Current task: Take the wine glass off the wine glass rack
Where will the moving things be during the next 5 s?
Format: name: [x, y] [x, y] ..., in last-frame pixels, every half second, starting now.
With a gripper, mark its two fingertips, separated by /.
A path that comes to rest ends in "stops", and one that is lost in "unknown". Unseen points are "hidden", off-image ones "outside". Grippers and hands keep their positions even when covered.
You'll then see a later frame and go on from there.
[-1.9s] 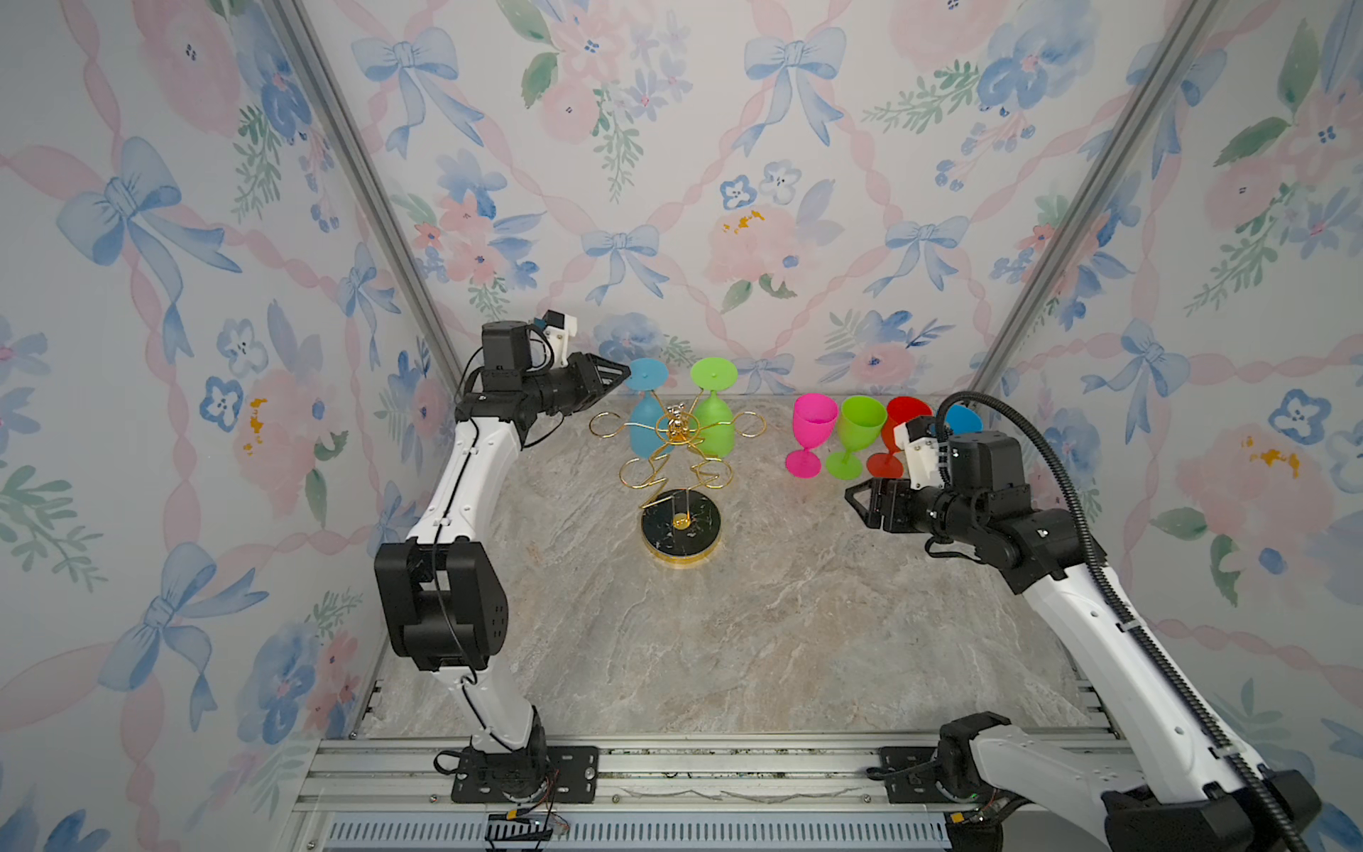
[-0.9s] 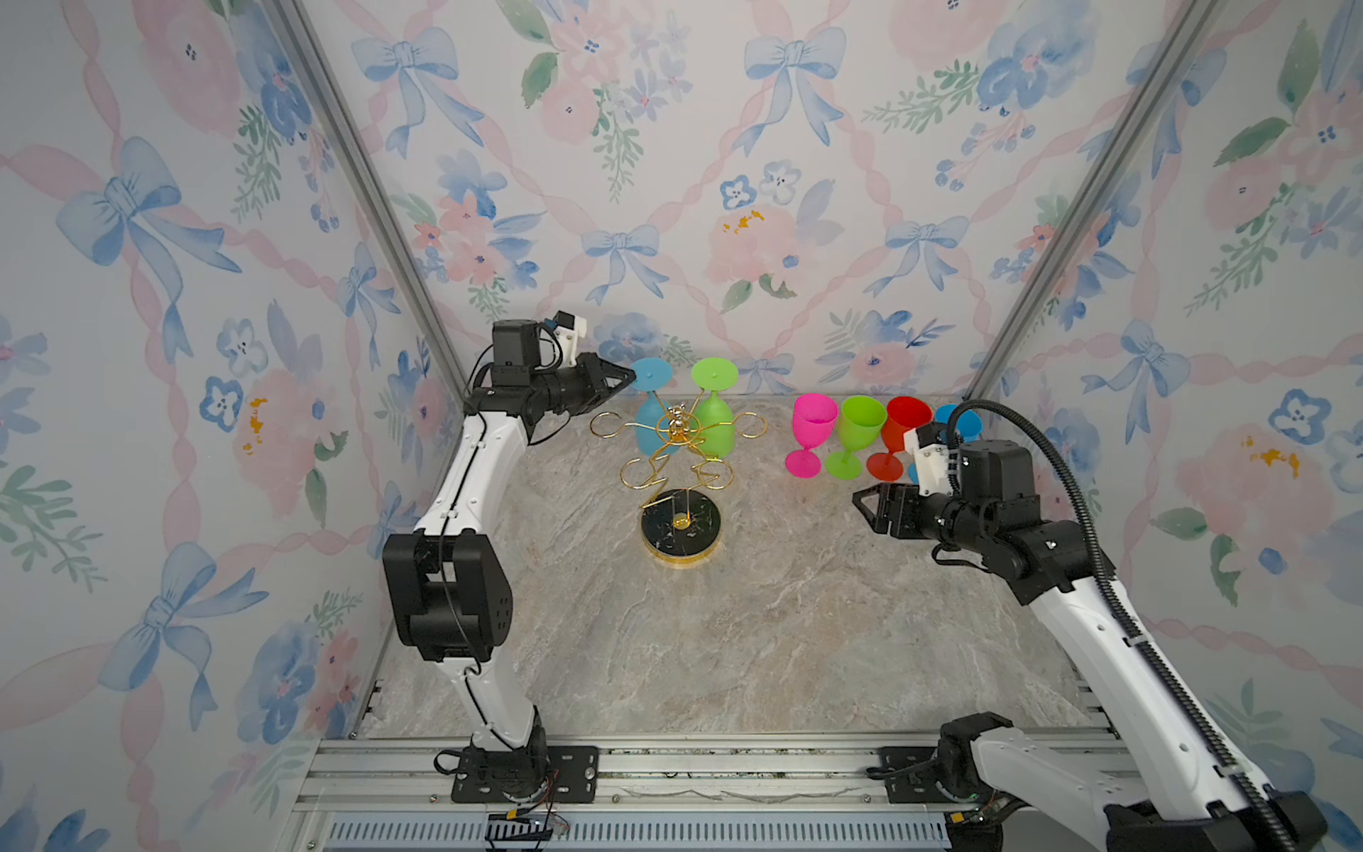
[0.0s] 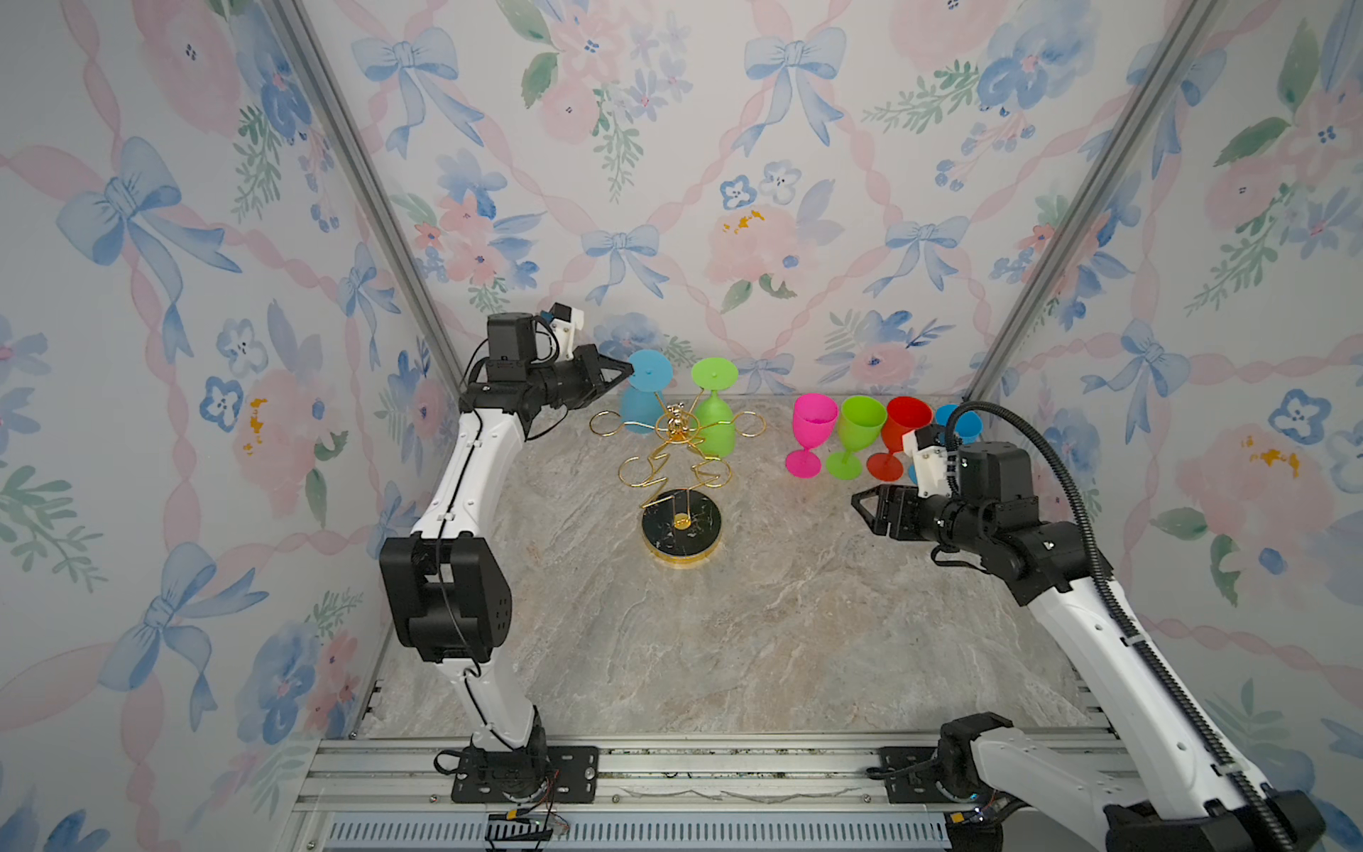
light blue wine glass: [643, 403] [640, 399] [644, 402] [647, 404] [654, 405] [660, 397] [643, 377] [591, 368] [551, 413] [570, 472] [589, 531]
robot's left gripper: [631, 370]/[632, 370] [632, 370]/[632, 369] [641, 377]/[642, 376] [643, 380]/[644, 380] [652, 382]/[653, 381] [656, 373]/[657, 373] [650, 355]/[651, 354] [590, 338]/[591, 337] [535, 386]/[537, 385] [553, 474]/[555, 473] [608, 525]/[610, 524]
robot's right gripper: [854, 499]/[889, 501] [853, 497]/[887, 500] [850, 496]/[884, 499] [849, 498]/[883, 502] [849, 499]/[883, 502] [849, 499]/[882, 503] [849, 500]/[882, 504] [847, 498]/[880, 503] [839, 499]/[870, 504] [821, 500]/[852, 504] [812, 500]/[843, 504]

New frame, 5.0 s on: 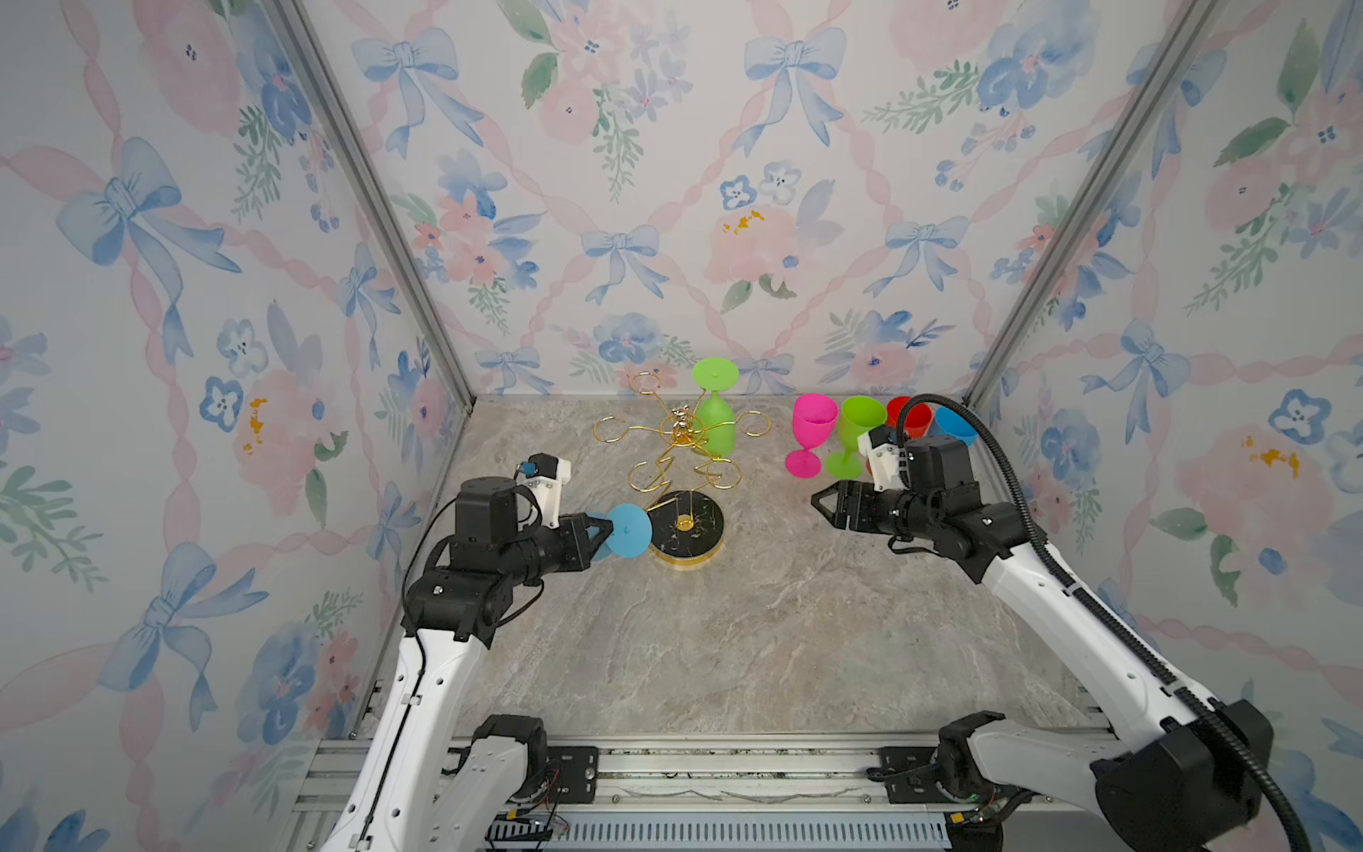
light blue wine glass: [590, 535] [635, 560] [690, 599] [797, 603] [804, 575] [798, 573] [775, 561] [752, 550] [743, 547] stops
robot's left gripper: [609, 527]/[610, 527] [644, 561]/[646, 561] [696, 605]/[697, 606] [797, 626]/[798, 628] [807, 649]/[808, 652] [786, 645]/[786, 647] [745, 626]/[744, 628] [727, 618]/[726, 619] [716, 614]/[715, 615] stops
robot's right gripper: [812, 500]/[843, 504] [808, 498]/[838, 503] [810, 494]/[840, 501] [824, 504]/[857, 513] [838, 501]/[872, 511] [838, 489]/[872, 498] [824, 502]/[855, 512] [798, 508]/[825, 517] [780, 521]/[803, 528] [774, 524]/[788, 530] [773, 530]/[779, 532]

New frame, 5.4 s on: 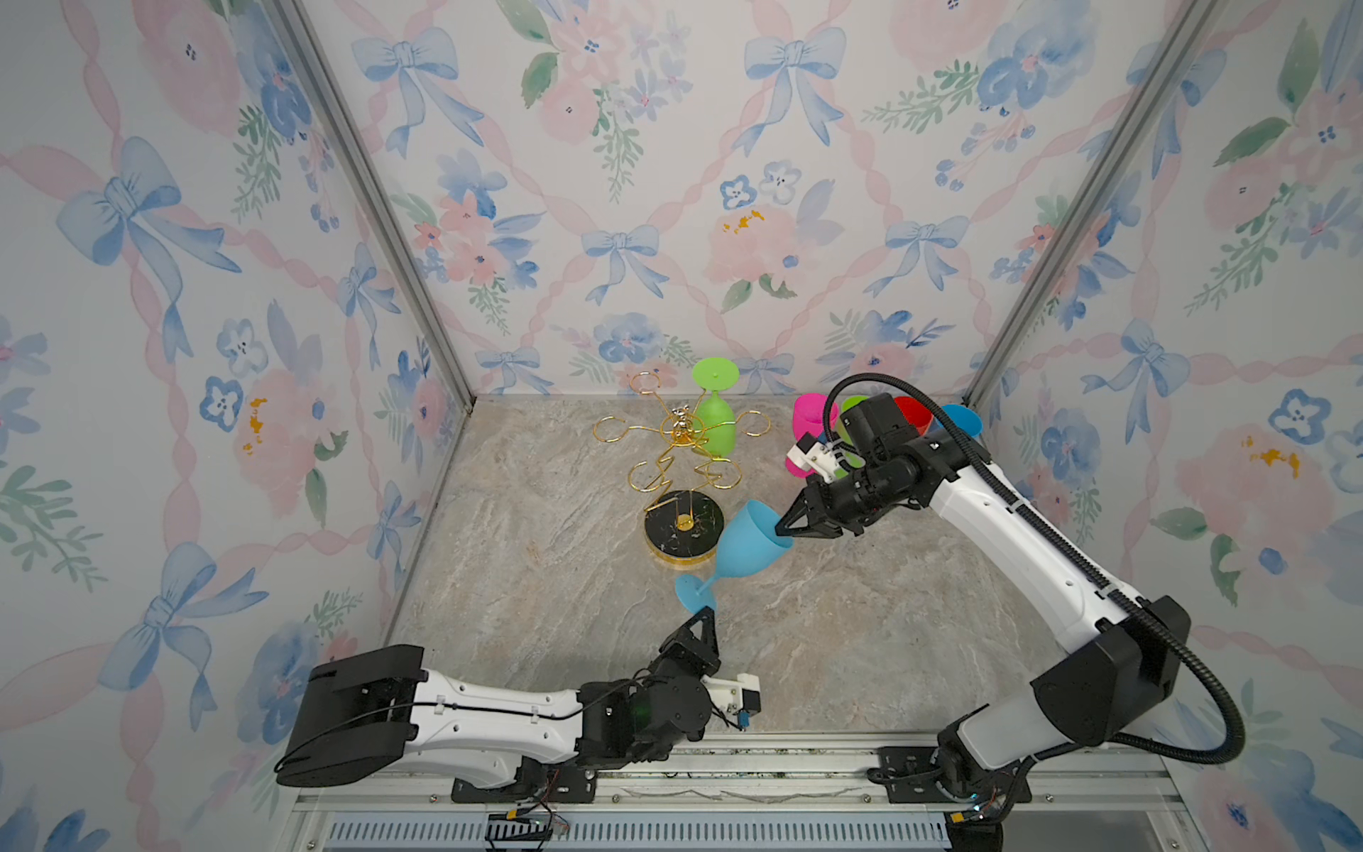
light blue wine glass: [741, 547] [747, 545] [788, 520] [815, 493] [820, 479] [813, 477] stops
robot's left gripper: [711, 609]/[707, 612] [719, 606]/[707, 619] [740, 575]/[749, 609] [699, 553]/[743, 596] [625, 540]/[680, 566] [564, 526]/[624, 534] [517, 513]/[579, 508] [514, 501]/[575, 494] stops
robot's right gripper: [777, 532]/[778, 533] [785, 531]/[785, 531] [825, 509]/[826, 509] [852, 482]/[853, 482] [851, 463]/[852, 463] [839, 457]/[840, 457] [831, 459]/[833, 459] [828, 455]/[829, 455] [822, 456]/[828, 455] [811, 452]/[837, 450] [808, 389]/[829, 396]

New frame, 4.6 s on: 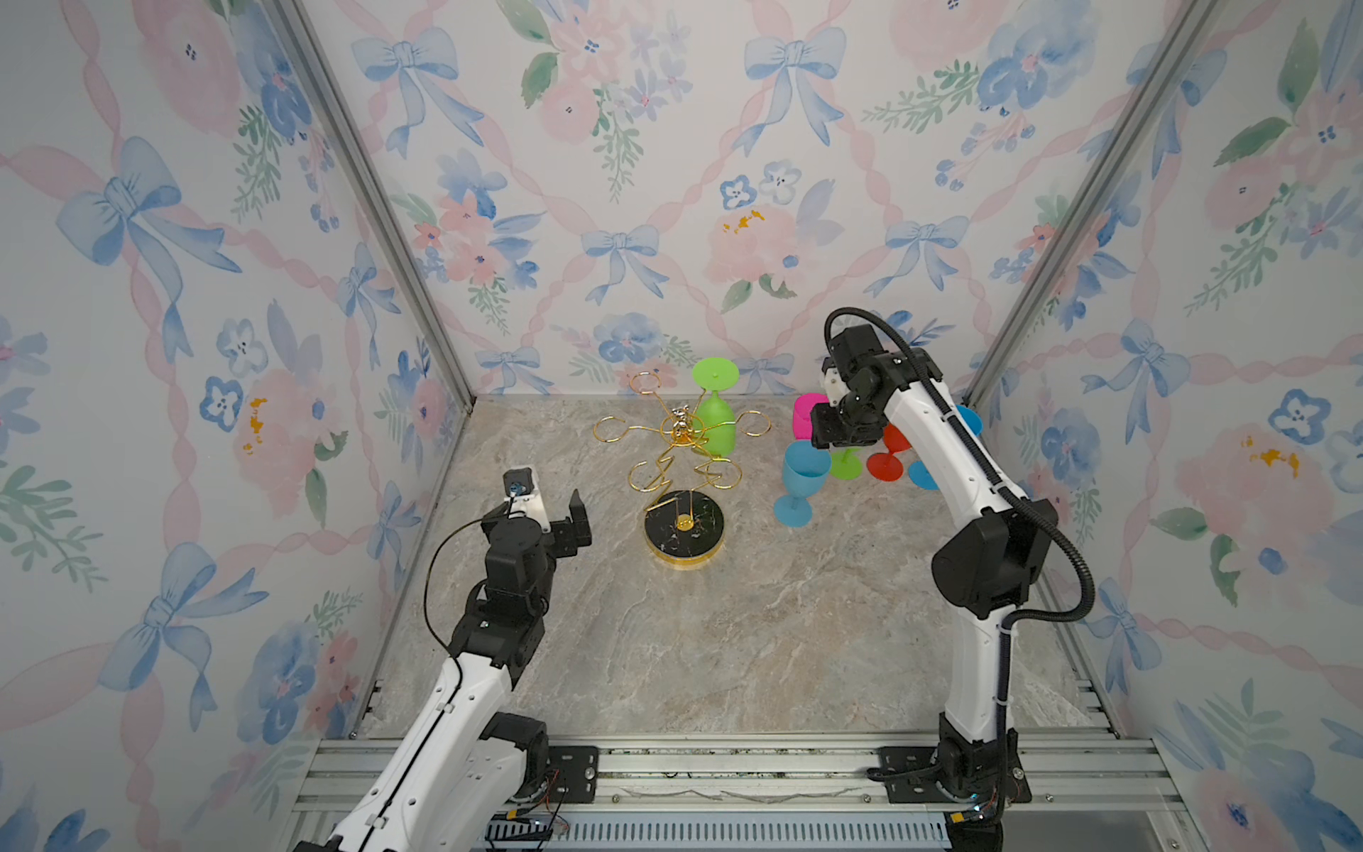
robot's right gripper: [813, 442]/[841, 440] [795, 377]/[812, 386] [759, 366]/[769, 379] [744, 364]/[752, 377] [732, 367]/[739, 379] [729, 368]/[734, 378] stops

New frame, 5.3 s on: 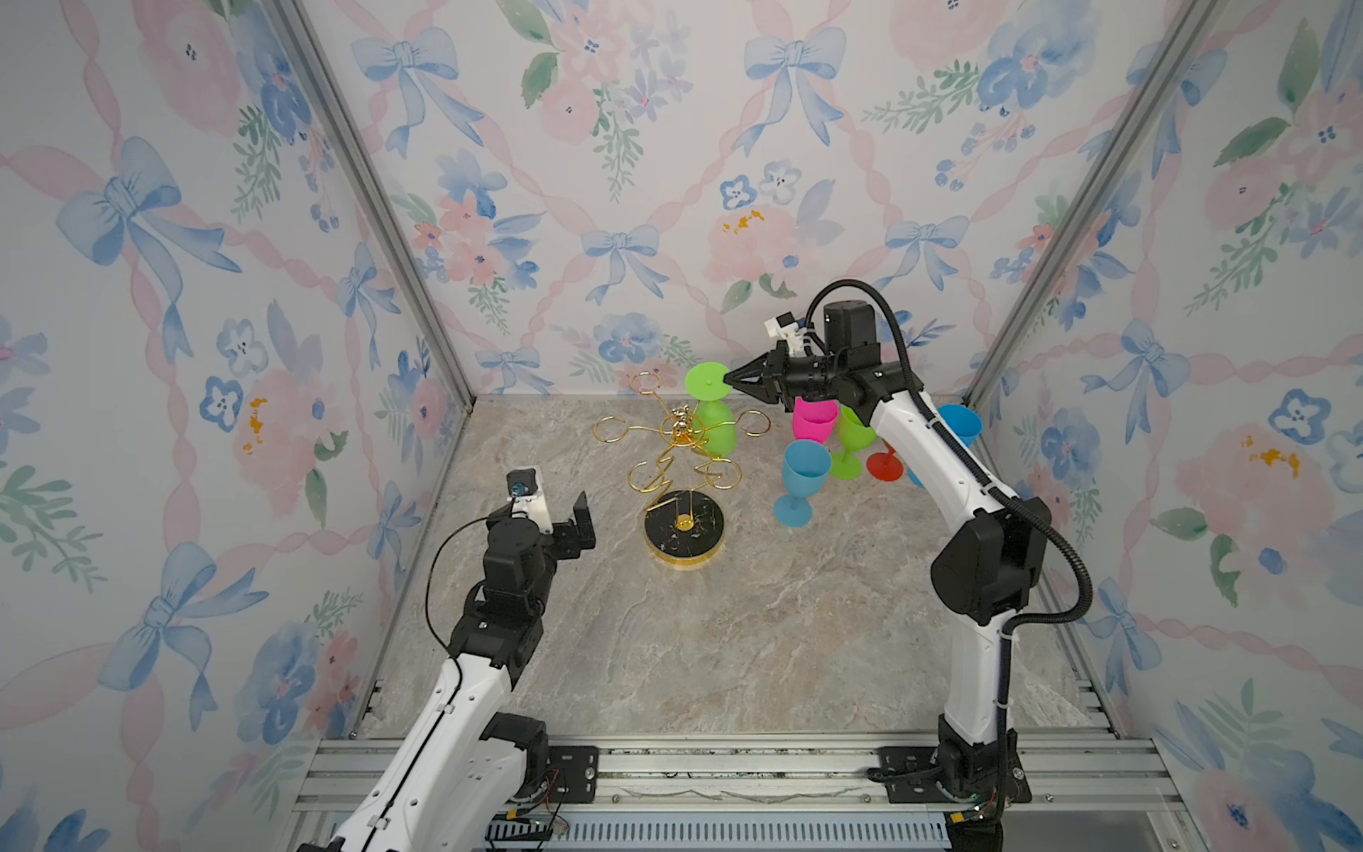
light green wine glass: [713, 415] [717, 419] [727, 420] [750, 415] [796, 411] [828, 417] [832, 437] [826, 463] [817, 491] [810, 501] [803, 506]
robot's left gripper: [522, 500]/[582, 496] [522, 500]/[582, 496] [523, 500]/[583, 496] [524, 501]/[584, 496] [533, 505]/[591, 501] [568, 505]/[621, 511] [623, 525]/[658, 543] [674, 554]/[693, 583] [725, 562]/[736, 584] [753, 555]/[764, 569] [766, 550]/[774, 560]
robot's right gripper: [724, 379]/[724, 380] [727, 382]/[728, 382] [738, 383]/[739, 384] [764, 377]/[764, 378] [800, 372]/[801, 373] [843, 402]/[844, 402] [835, 436]/[836, 435] [815, 483]/[816, 483] [815, 516]/[816, 515] [817, 530]/[818, 529] [810, 537]/[811, 536]

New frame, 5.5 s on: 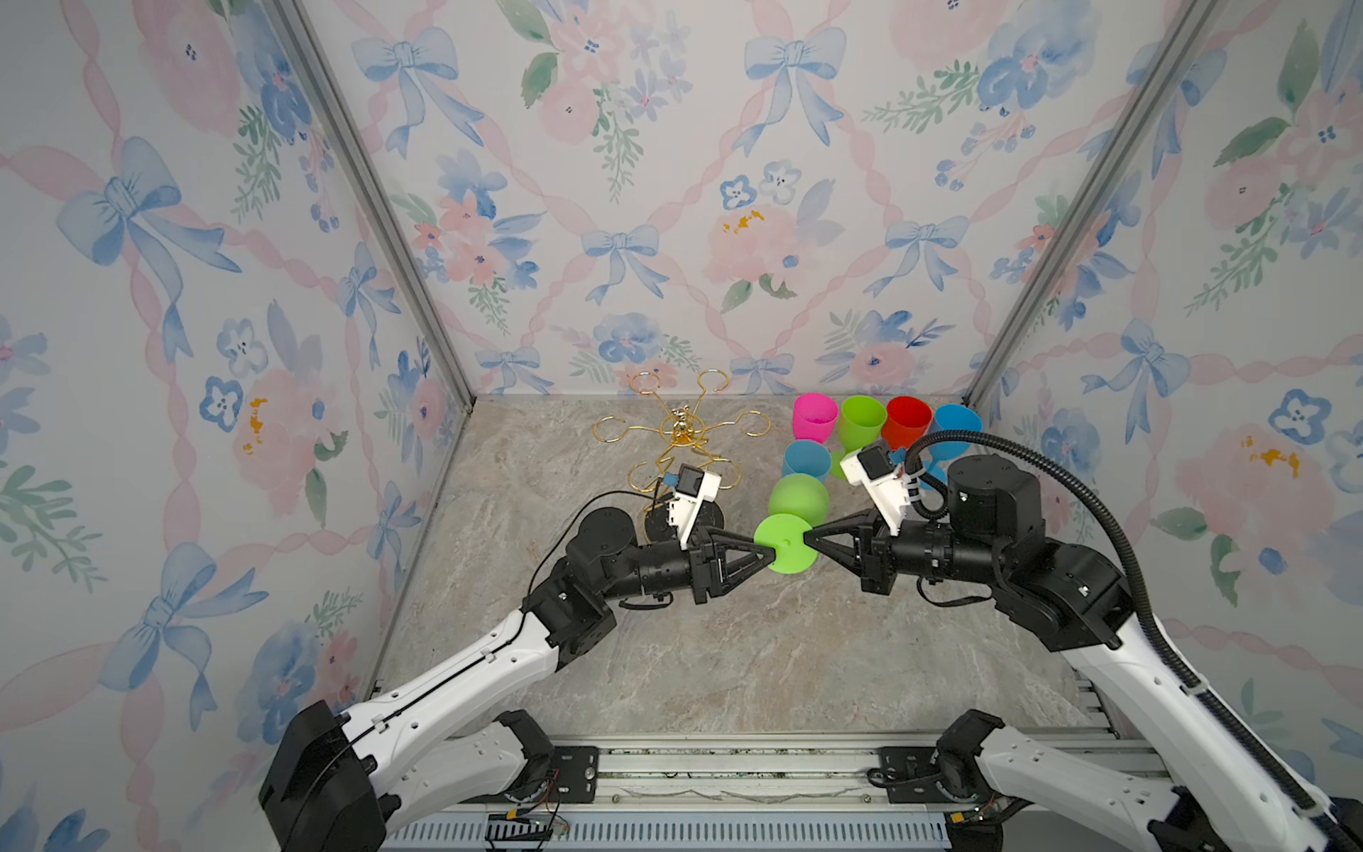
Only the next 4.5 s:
light green wine glass: [797, 511] [787, 515] [776, 519] [793, 541] [801, 545] [800, 539] [806, 555] [780, 555] [768, 556] [762, 555]
robot's left gripper: [768, 549]/[774, 555] [771, 550]/[771, 551] [772, 551]/[772, 551] [786, 577]/[787, 578] [804, 616]/[805, 618] [793, 606]/[794, 609] [795, 625]/[796, 628] [758, 620]/[758, 622] [741, 613]/[741, 614] [725, 610]/[725, 612]
robot's right gripper: [805, 537]/[806, 536] [800, 537]/[801, 536] [798, 544]/[808, 532] [845, 507]/[865, 494] [860, 484]/[883, 492] [854, 489]/[879, 501] [852, 492]/[879, 503] [831, 504]/[859, 510] [804, 500]/[833, 502] [794, 508]/[818, 507]

